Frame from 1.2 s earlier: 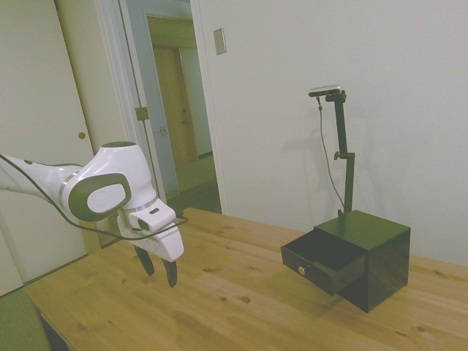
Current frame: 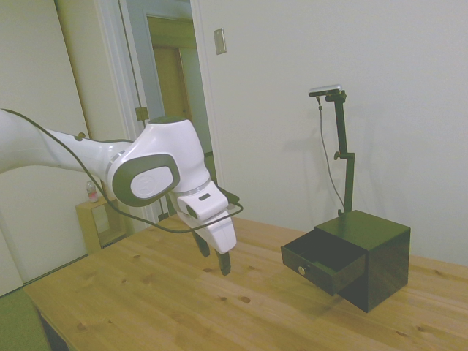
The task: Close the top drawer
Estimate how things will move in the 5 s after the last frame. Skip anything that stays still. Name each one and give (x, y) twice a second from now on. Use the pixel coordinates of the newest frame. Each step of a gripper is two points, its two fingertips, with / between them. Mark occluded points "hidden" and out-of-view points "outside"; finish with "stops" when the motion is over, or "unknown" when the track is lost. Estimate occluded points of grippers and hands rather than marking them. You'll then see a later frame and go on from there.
black drawer with metal knob: (325, 261) (325, 261) (325, 261) (325, 261) (325, 261) (325, 261) (325, 261) (325, 261) (326, 260) (328, 259) (337, 253)
gripper: (226, 270)/(208, 253) (262, 281)/(243, 261) (291, 297)/(271, 272) (320, 309)/(296, 281) (338, 312)/(312, 286) (337, 311)/(311, 286) (332, 308)/(311, 287) (325, 301)/(312, 290) (322, 297)/(320, 296) (323, 288)/(323, 288) (330, 275)/(330, 275)

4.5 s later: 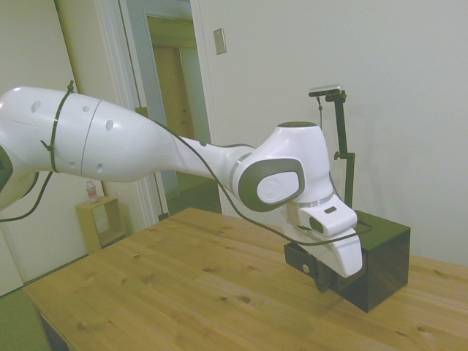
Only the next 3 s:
black drawer with metal knob: (328, 259) (337, 253) (346, 247) (354, 242) (357, 240) stops
gripper: (323, 288)/(323, 288) (330, 275)/(330, 275) (340, 268)/(340, 268) (346, 263)/(346, 263) (352, 263)/(352, 263) (352, 262)/(352, 262) (328, 260)/(328, 260)

